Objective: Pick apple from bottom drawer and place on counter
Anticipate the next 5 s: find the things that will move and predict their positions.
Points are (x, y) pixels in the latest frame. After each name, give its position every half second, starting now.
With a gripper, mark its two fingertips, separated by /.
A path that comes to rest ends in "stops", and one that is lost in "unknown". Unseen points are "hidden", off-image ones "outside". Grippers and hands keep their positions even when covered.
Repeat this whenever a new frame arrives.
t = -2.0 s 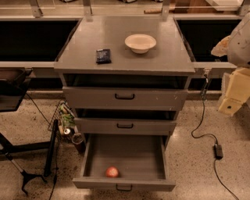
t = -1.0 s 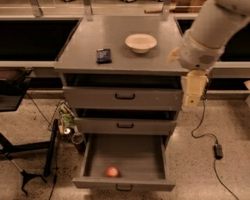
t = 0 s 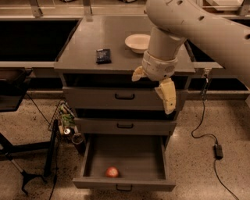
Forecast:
robot gripper with yellow fingers: (133, 81)/(168, 114) (128, 82)/(164, 115) (118, 88)/(157, 121) (96, 109)/(138, 129) (85, 127)/(125, 138) (79, 140)/(117, 145) (80, 142)/(117, 146) (84, 149)/(120, 150) (89, 155)/(123, 155) (93, 159)/(125, 160) (93, 160)/(125, 161)

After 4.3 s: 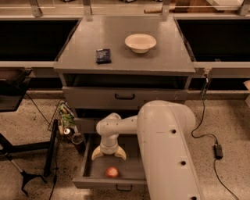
red apple: (112, 172) (112, 172) (112, 172) (112, 172) (112, 172) (112, 172) (112, 172) (113, 173) (115, 173) (118, 172) (122, 167)
robot gripper with yellow fingers: (93, 159)/(125, 159) (93, 160)/(125, 160) (93, 160)/(125, 161) (94, 161)/(125, 162) (97, 165)/(125, 166) (97, 169)/(125, 170) (98, 171)/(125, 172) (104, 174)/(122, 175) (107, 174)/(123, 176) (110, 172)/(126, 175) (114, 167)/(129, 171)

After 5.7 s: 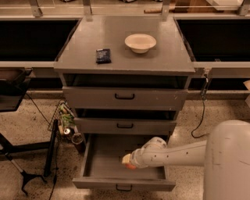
red apple: (131, 163) (138, 161) (145, 155) (150, 146) (155, 142) (159, 132) (162, 111) (168, 87) (175, 66) (172, 53) (166, 46)
robot gripper with yellow fingers: (122, 163)/(137, 167) (128, 161)/(145, 165) (134, 155)/(153, 157) (138, 148)/(160, 150) (142, 144)/(166, 146) (145, 134)/(171, 136) (148, 113)/(175, 116) (152, 88)/(182, 92) (161, 66)/(191, 73) (159, 52)/(185, 60) (153, 45)/(177, 53)

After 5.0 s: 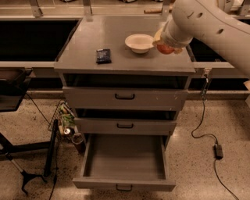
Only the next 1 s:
red apple: (166, 46) (161, 48) (159, 51)
robot gripper with yellow fingers: (153, 45)/(177, 53) (149, 46)/(171, 55) (148, 50)/(170, 58)

